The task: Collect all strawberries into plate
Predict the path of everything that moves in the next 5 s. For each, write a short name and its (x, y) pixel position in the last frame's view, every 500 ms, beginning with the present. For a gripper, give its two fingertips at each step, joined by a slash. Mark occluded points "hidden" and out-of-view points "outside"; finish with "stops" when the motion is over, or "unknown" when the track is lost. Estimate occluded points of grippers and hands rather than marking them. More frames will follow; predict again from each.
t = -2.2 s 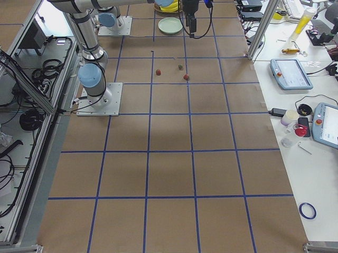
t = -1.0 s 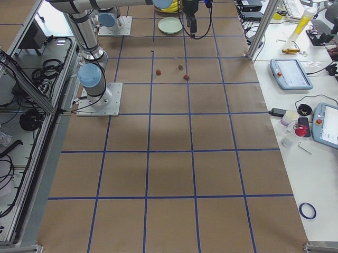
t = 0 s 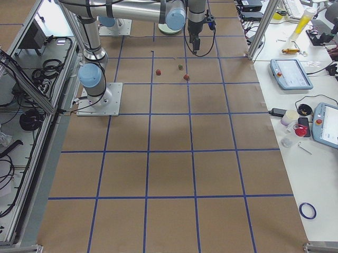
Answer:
red strawberry: (186, 77) (186, 77) (186, 77) (186, 77) (186, 74) (186, 66) (185, 59) (180, 56) (175, 54) (171, 52) hidden
robot's right gripper: (191, 43)/(194, 53) (189, 62)/(192, 72) (183, 73)/(186, 83) (183, 75)/(185, 83) (185, 76)/(187, 81) (188, 75)/(189, 79) (185, 57)/(186, 61) (172, 51)/(172, 54) (173, 48)/(173, 55) (179, 56)/(180, 65) (179, 61)/(180, 69)

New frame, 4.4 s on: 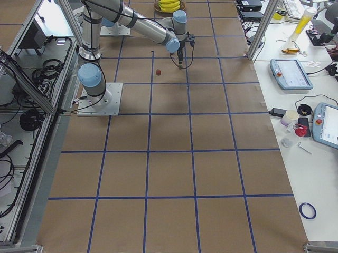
dark greenish strawberry: (181, 67) (181, 67) (181, 67) (177, 61) (173, 54) (169, 47) (170, 45) hidden hidden hidden hidden
red strawberry: (158, 72) (158, 72) (158, 72) (158, 72) (158, 72) (158, 72) (158, 72) (158, 72) (160, 70) (163, 67) (167, 63)
robot's right gripper: (179, 55)/(180, 63) (179, 61)/(180, 69) (179, 64)/(180, 69) (182, 57)/(182, 61) (173, 42)/(172, 46) (168, 42)/(168, 46) (170, 40)/(171, 48) (163, 57)/(165, 65) (157, 66)/(158, 74) (157, 70)/(158, 74) (166, 61)/(167, 64)

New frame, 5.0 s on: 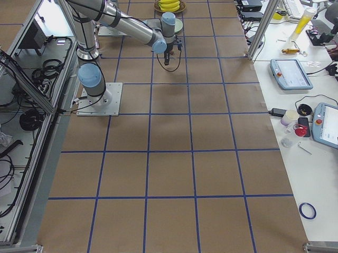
red strawberry: (166, 63) (172, 51) (178, 40) (175, 40) stops
robot's left gripper: outside outside outside outside outside outside outside outside (177, 5)/(177, 12) (177, 24)/(178, 30) (175, 35)/(177, 41)
robot's right gripper: (166, 62)/(166, 65) (178, 43)/(177, 47) (178, 38)/(178, 41) (174, 35)/(174, 39) (172, 31)/(171, 40) (180, 31)/(180, 42) (182, 33)/(183, 43) (178, 31)/(179, 41) stops

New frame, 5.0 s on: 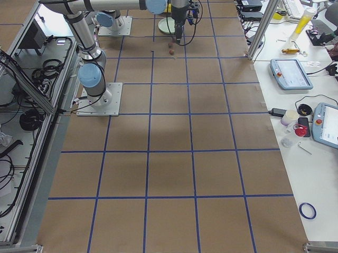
dark greenish strawberry: (170, 45) (170, 45) (170, 45) (170, 45) (170, 45) (170, 45) (170, 45) (170, 43) (170, 37) (170, 31) (169, 29)
red strawberry: (174, 41) hidden hidden hidden hidden (162, 26) stops
robot's left gripper: (175, 35)/(177, 41) (173, 37)/(174, 42) (173, 37)/(174, 40) (174, 28)/(175, 31) (168, 23)/(168, 27) (167, 27)/(172, 33) (167, 39)/(174, 44) (168, 45)/(172, 48) (173, 39)/(175, 41) (170, 28)/(171, 31) (167, 27)/(170, 31)

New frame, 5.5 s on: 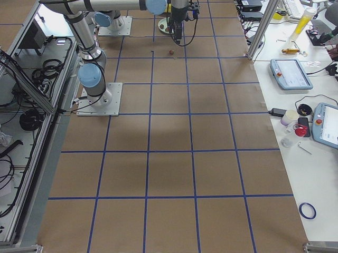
red strawberry: (171, 52) (172, 52) (173, 51) (172, 46) (171, 38) (169, 29) (168, 24) stops
robot's left gripper: (170, 33)/(175, 39) (170, 46)/(174, 52) (170, 51)/(172, 54) (177, 40)/(177, 43) (173, 26)/(174, 28) (169, 21)/(169, 24) (177, 11)/(177, 17) outside/(179, 2) outside stops

